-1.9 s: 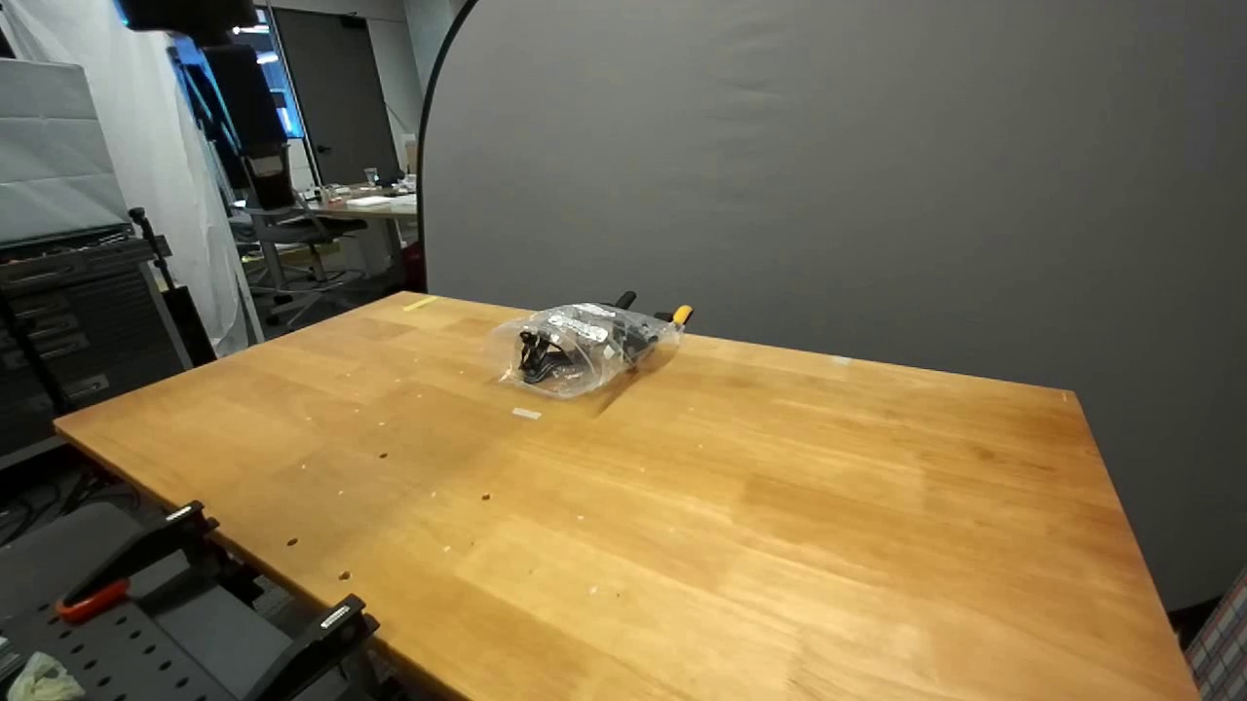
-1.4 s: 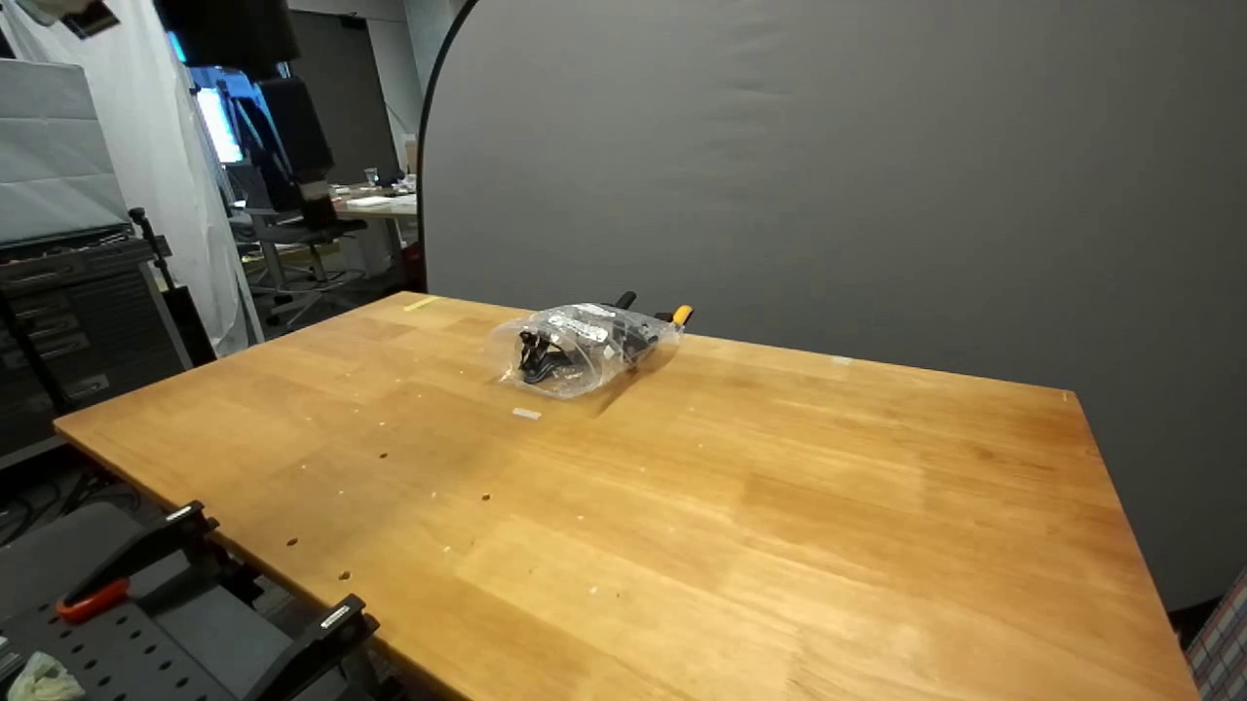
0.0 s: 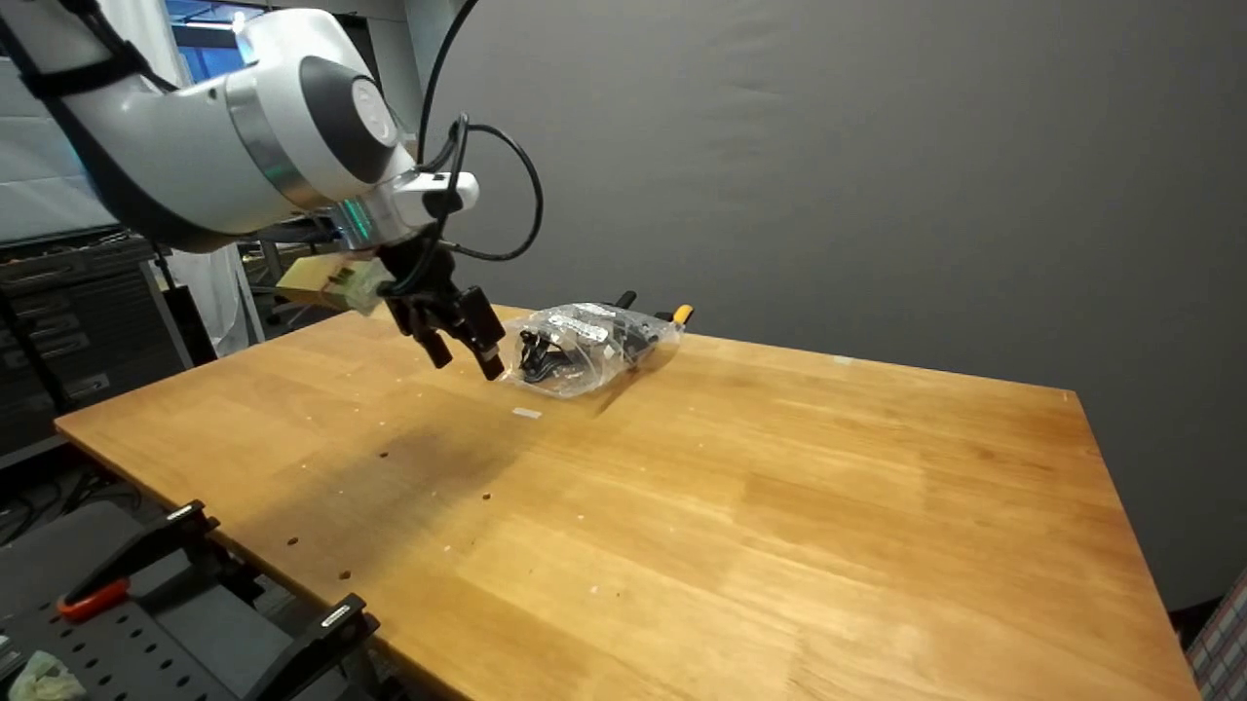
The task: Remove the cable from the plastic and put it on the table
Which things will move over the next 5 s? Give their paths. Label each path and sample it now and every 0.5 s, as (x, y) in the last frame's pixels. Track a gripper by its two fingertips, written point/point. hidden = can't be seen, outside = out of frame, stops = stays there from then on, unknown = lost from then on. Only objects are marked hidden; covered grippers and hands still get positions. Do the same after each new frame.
black and gray cable bundle: (579, 349) (581, 349) (583, 349) (585, 348) (586, 347) (587, 346) (588, 345) (591, 342) (595, 341) (584, 347) (551, 360)
gripper: (494, 375)/(445, 365) (548, 377)/(504, 358) (576, 373)/(533, 349) (578, 366)/(538, 341) (573, 358)/(534, 331) (572, 352)/(533, 326) (578, 345)/(541, 319) (571, 335)/(556, 323) (574, 331)/(571, 328) (568, 332)/(565, 330) (498, 360)/(495, 358)

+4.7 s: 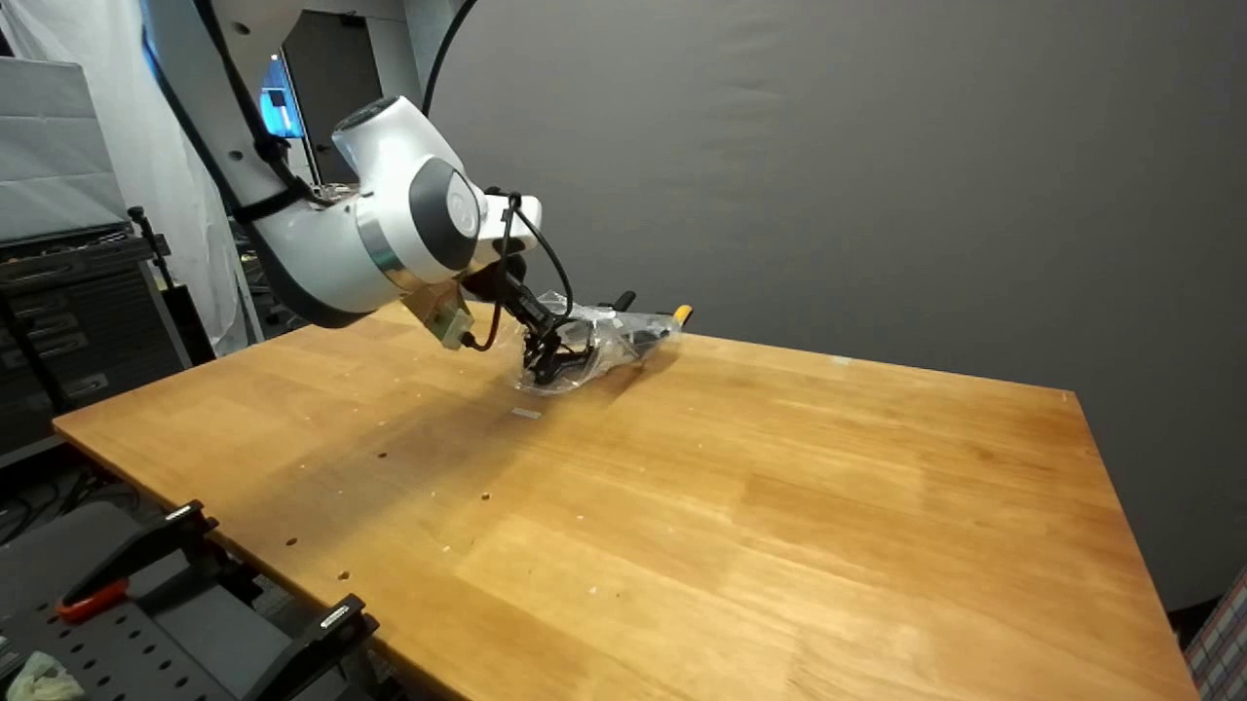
black and gray cable bundle: (579, 350) (536, 365) (470, 376) (387, 384) (253, 349) (296, 289) (355, 294) (437, 345) (460, 374) (489, 398) (508, 413)
clear plastic bag: (592, 341) (581, 351) (569, 356) (559, 358) (559, 360) (559, 360) (559, 360) (576, 357) (585, 351) stops
gripper: (549, 340)/(546, 337) (472, 371)/(470, 369) (386, 381)/(385, 379) (237, 326)/(236, 324) (164, 231)/(162, 229) (215, 168)/(212, 168) (271, 158)/(268, 158) (398, 242)/(396, 242) (470, 327)/(468, 327) (530, 393)/(527, 391) (553, 385)/(536, 372)

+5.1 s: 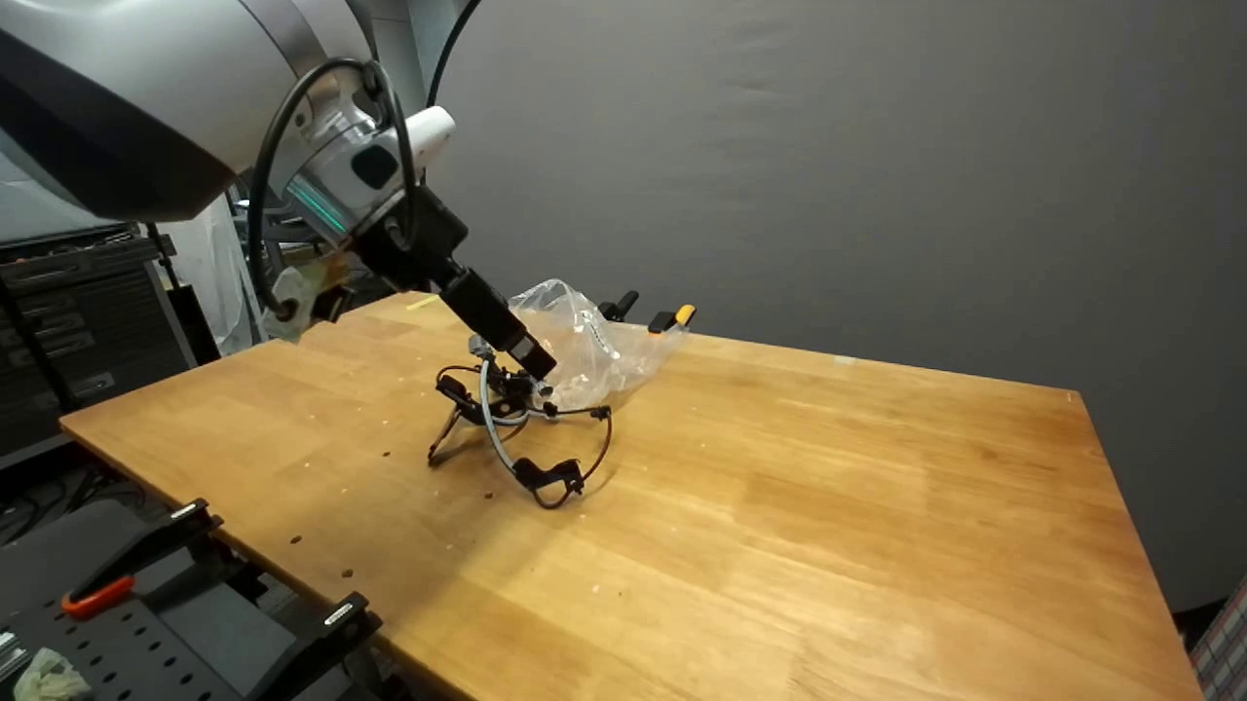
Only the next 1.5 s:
gripper: (546, 370)/(529, 354) (489, 325)/(480, 294) (452, 270)/(468, 252) (358, 137)/(417, 145)

